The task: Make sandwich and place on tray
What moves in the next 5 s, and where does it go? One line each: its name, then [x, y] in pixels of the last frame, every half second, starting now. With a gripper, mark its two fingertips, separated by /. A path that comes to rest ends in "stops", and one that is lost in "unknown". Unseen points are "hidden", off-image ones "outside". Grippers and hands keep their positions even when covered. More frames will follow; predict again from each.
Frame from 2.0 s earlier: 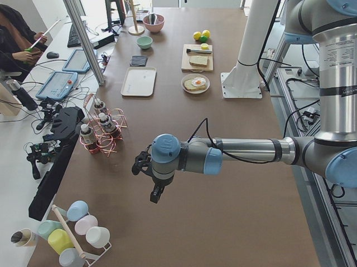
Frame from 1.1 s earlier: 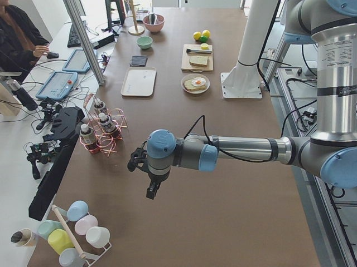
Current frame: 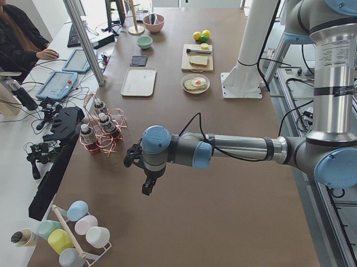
robot's left gripper: [149, 191]/[159, 172] [150, 191]/[159, 173] [150, 192]/[159, 173] [151, 193]/[160, 174] [150, 192]/[159, 173] [149, 191]/[159, 172] [149, 191]/[159, 172] [149, 191]/[159, 173] [147, 188]/[157, 170] [139, 174]/[151, 158] [141, 147]/[150, 130]
robot's right gripper: [188, 3]/outside [187, 3]/outside [187, 3]/outside [188, 3]/outside [187, 3]/outside [188, 3]/outside [188, 3]/outside [188, 3]/outside [187, 3]/outside [184, 2]/outside outside

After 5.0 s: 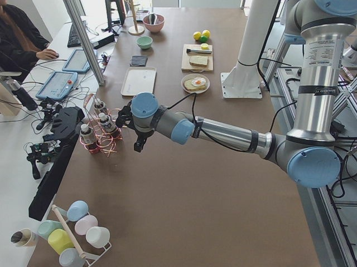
robot's left gripper: [141, 149]/[149, 132] [146, 134]/[155, 119] [145, 122]/[151, 106] [151, 115]/[154, 100] [157, 109]/[159, 95] [161, 108]/[162, 95] stops
robot's right gripper: outside [171, 8]/[169, 4] [170, 14]/[168, 11] [168, 23]/[168, 21] [174, 32]/[175, 31] [189, 40]/[189, 38] [198, 50]/[197, 47] [199, 56]/[198, 53] [200, 58]/[199, 56] stops

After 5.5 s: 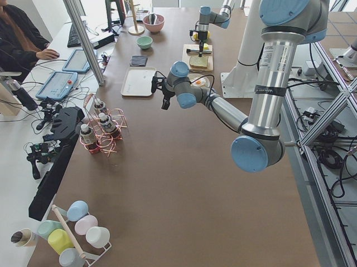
plain bread slice: [199, 61] [200, 58] [198, 62] [199, 68] [200, 74] [197, 77] [196, 78] stops
robot's right gripper: [200, 58]/[200, 58] [201, 53]/[201, 53] [200, 56]/[200, 56] [203, 65]/[203, 65] [201, 68]/[201, 68] [197, 71]/[197, 71] [196, 73]/[196, 73] [196, 74]/[196, 74] [197, 74]/[197, 74] [198, 75]/[197, 75] [194, 70]/[193, 70]

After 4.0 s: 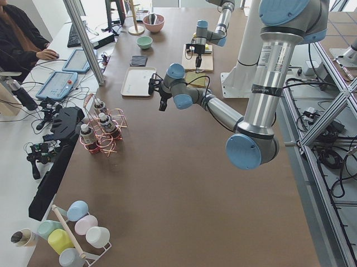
plain bread slice: [195, 80] [195, 80] [195, 80] [195, 80] [195, 80] [195, 80] [195, 80] [195, 80] [196, 80] [193, 76] [187, 69]
round white plate: [195, 83] [195, 83] [195, 83] [195, 83] [195, 83] [195, 83] [195, 83] [195, 83] [196, 83] [193, 79] [188, 72]
bread slice with fried egg: [195, 84] [195, 84] [195, 84] [195, 84] [195, 84] [195, 84] [195, 84] [195, 84] [196, 83] [193, 80] [188, 73]
robot's left gripper: [160, 110]/[161, 98] [160, 111]/[161, 98] [160, 109]/[161, 96] [165, 102]/[165, 89] [177, 97]/[176, 85] [190, 96]/[189, 86] [197, 95]/[196, 89] [197, 96]/[196, 91] [197, 95]/[196, 93] [196, 91]/[196, 90] [192, 85]/[191, 84]
robot's right gripper: [197, 74]/[197, 74] [198, 74]/[197, 75] [194, 70]/[192, 70] [180, 58]/[180, 58] [169, 43]/[170, 42] [167, 35]/[167, 33] [167, 33]/[167, 31] stops

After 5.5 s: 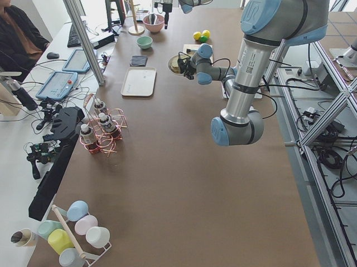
plain bread slice: [181, 62] [164, 63] [155, 67] [146, 72] [138, 77] stops
round white plate: [182, 65] [164, 65] [155, 70] [146, 75] [138, 79] stops
bread slice with fried egg: [182, 66] [164, 66] [155, 71] [146, 76] [138, 81] stops
robot's left gripper: [183, 75]/[183, 75] [170, 74]/[170, 74] [156, 79]/[155, 79] [147, 84]/[147, 84] [145, 88]/[144, 88] [146, 88]/[142, 80] [142, 86]/[137, 75] [138, 92]/[137, 80] [136, 92]/[136, 79] [143, 104]/[144, 91] [152, 125]/[155, 109]
robot's right gripper: [166, 30]/[167, 27] [166, 29]/[166, 26] [166, 28]/[166, 26] [166, 27]/[166, 25] [165, 27]/[166, 25] [165, 27]/[166, 24] [165, 26]/[166, 24] [163, 21]/[164, 19] [162, 18]/[162, 16] [164, 19]/[164, 17] [167, 15]/[167, 11]

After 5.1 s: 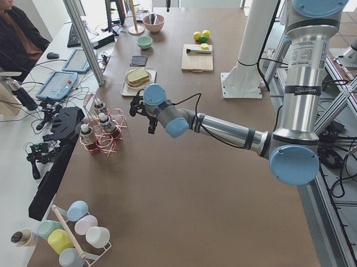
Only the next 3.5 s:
robot's left gripper: [153, 129]/[157, 113] [150, 155]/[158, 139] [137, 181]/[148, 165] [151, 190]/[159, 172] [153, 194]/[160, 175] [151, 193]/[159, 174] stops
robot's right gripper: [168, 13]/[168, 8] [176, 4]/outside [179, 6]/outside stops

